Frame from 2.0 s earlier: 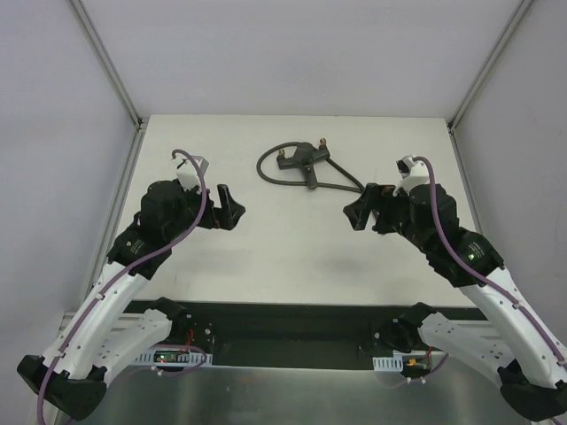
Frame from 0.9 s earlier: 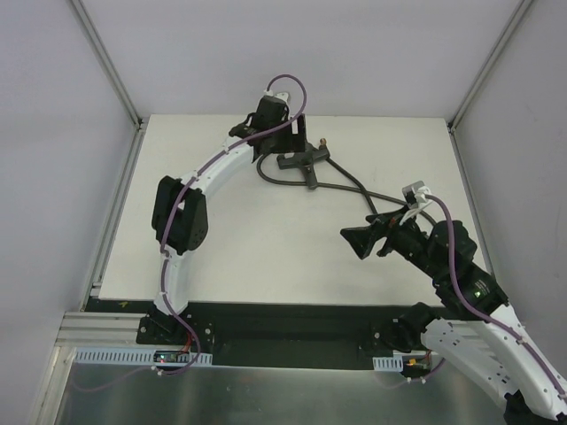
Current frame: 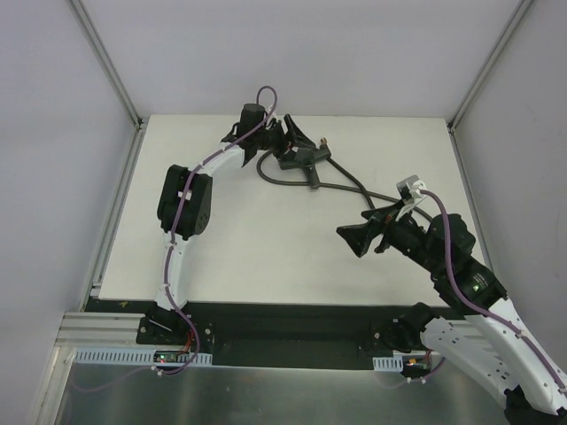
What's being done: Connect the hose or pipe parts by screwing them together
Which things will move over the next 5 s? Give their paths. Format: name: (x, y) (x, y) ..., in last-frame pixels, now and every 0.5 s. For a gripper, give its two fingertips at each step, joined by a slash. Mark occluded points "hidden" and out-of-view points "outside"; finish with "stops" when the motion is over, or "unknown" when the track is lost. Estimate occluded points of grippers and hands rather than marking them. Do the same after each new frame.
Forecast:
dark grey faucet with brass fittings: (305, 159) (307, 158) (308, 159) (301, 170) (285, 219) (284, 226) (283, 227) (283, 227) (279, 224) (257, 210) (241, 199)
robot's left gripper: (305, 157)/(315, 145) (311, 155)/(313, 149) (311, 155)/(312, 154) (296, 167)/(296, 167) (279, 217)/(279, 216) (263, 215)/(272, 205) (246, 193)/(273, 196) (269, 240)/(278, 244) (277, 255)/(281, 258) (239, 239)/(245, 239) (219, 231)/(229, 230)
robot's right gripper: (338, 228)/(361, 213) (337, 226)/(360, 211) (338, 224)/(362, 211) (339, 229)/(363, 217) (336, 232)/(361, 222) (338, 236)/(362, 226) (339, 239)/(364, 228) (339, 239)/(364, 229) (343, 237)/(368, 227) (344, 236)/(370, 227) (352, 220)/(384, 218)

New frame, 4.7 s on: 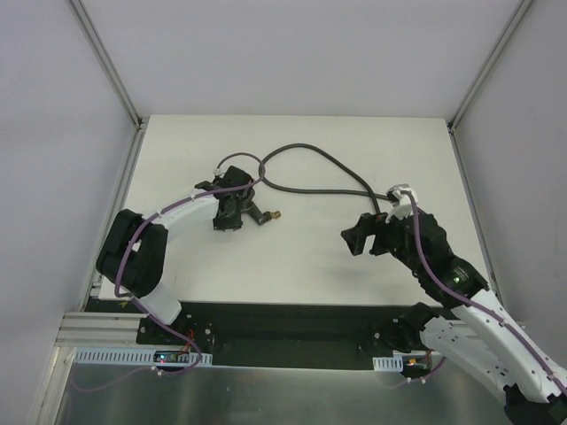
dark flexible hose: (345, 189) (345, 189) (345, 189) (345, 189) (345, 189) (340, 188) (332, 187) (327, 185) stops
robot's left gripper: (225, 228)/(233, 228) (210, 231)/(221, 227) (215, 221)/(243, 218) (215, 226)/(243, 226) (215, 226)/(243, 226) (218, 226)/(245, 227) (261, 229)/(286, 235) (302, 224)/(321, 236) (318, 220)/(334, 232) (325, 224)/(335, 231) (330, 225)/(333, 227)
robot's right gripper: (343, 232)/(371, 226) (387, 196)/(420, 198) (423, 226)/(450, 229) (422, 235)/(450, 244) (422, 233)/(449, 244) (410, 236)/(412, 237) (360, 230)/(361, 232) (353, 211)/(353, 212) (354, 205)/(353, 207) stops

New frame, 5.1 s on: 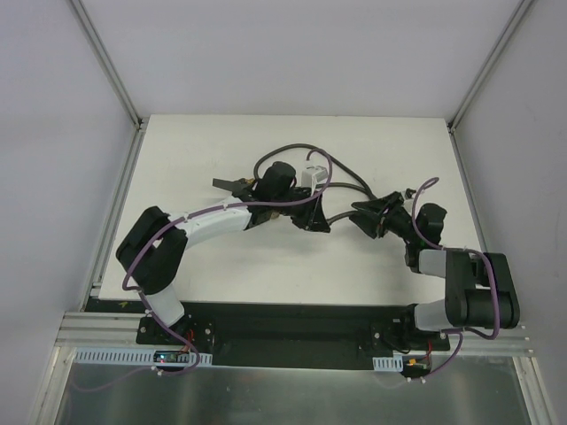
robot's left gripper: (326, 226)/(329, 227) (310, 230)/(313, 232) (310, 236)/(311, 238) (308, 240)/(310, 241) (304, 233)/(309, 236) (302, 229)/(309, 233) (306, 228)/(310, 230) (308, 227)/(309, 227) (307, 227)/(309, 228) (307, 228)/(309, 229) (298, 223)/(312, 228)
robot's right gripper: (352, 203)/(351, 215) (344, 215)/(357, 204) (314, 244)/(321, 220) (308, 242)/(312, 224) (307, 235)/(308, 232) (309, 230)/(310, 227) (309, 228)/(310, 225) (310, 228)/(311, 225) (308, 233)/(313, 220) (305, 233)/(309, 222) (306, 229)/(307, 227)

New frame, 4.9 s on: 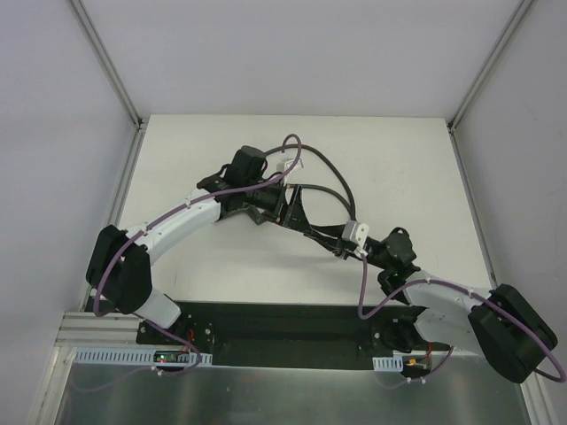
dark grey faucet with brass fittings: (241, 199) (241, 199) (241, 199) (241, 199) (241, 199) (241, 199) (231, 207) (223, 215) stops
robot's left gripper: (300, 225)/(313, 229) (238, 201)/(268, 198) (205, 214)/(235, 202) (232, 184)/(265, 177) (258, 192)/(288, 193) (270, 193)/(282, 194) (258, 217)/(269, 218) (232, 224)/(256, 224) (237, 164)/(262, 160) (222, 185)/(242, 187) (227, 202)/(243, 204)
robot's right gripper: (305, 229)/(306, 227) (315, 221)/(317, 219) (322, 220)/(324, 219) (331, 209)/(333, 208) (336, 212)/(338, 210) (343, 211)/(345, 210) (345, 213)/(348, 211) (342, 216)/(344, 214) (339, 221)/(341, 219) stops

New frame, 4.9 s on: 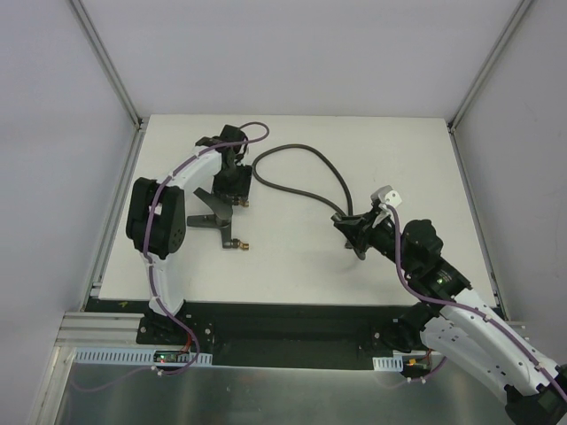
dark grey faucet with brass fittings: (221, 217) (221, 218) (223, 220) (231, 220) (239, 222) stops
robot's left gripper: (227, 201)/(244, 203) (222, 206)/(236, 208) (225, 211)/(232, 212) (244, 214)/(250, 216) (253, 213)/(259, 215) (254, 215)/(260, 217) stops
robot's right gripper: (337, 221)/(339, 220) (337, 222)/(339, 220) (334, 222)/(335, 220) (305, 221)/(306, 219) (290, 217)/(291, 214) (288, 214)/(288, 211) (284, 216)/(284, 213) stops

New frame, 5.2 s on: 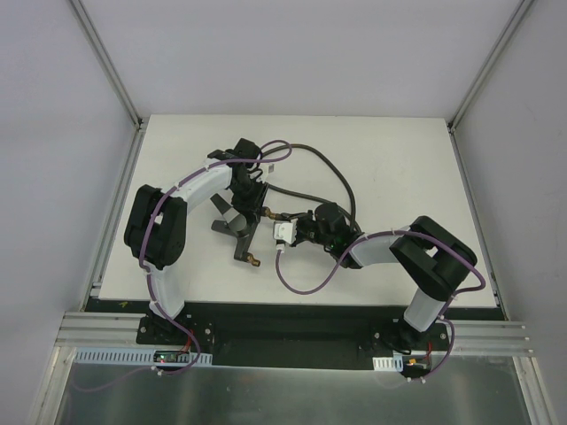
dark grey faucet with brass fittings: (238, 225) (238, 225) (236, 226) (236, 226) (236, 227) (237, 225) (237, 226) (239, 224) (240, 223) (241, 222) (252, 231)
robot's left gripper: (252, 218)/(259, 220) (252, 218)/(258, 220) (250, 219)/(256, 221) (250, 220)/(256, 222) (251, 220)/(258, 222) (254, 217)/(260, 220) (252, 217)/(259, 219) (252, 213)/(259, 215) (252, 213)/(259, 216) (252, 210)/(259, 213) (264, 216)/(271, 219)

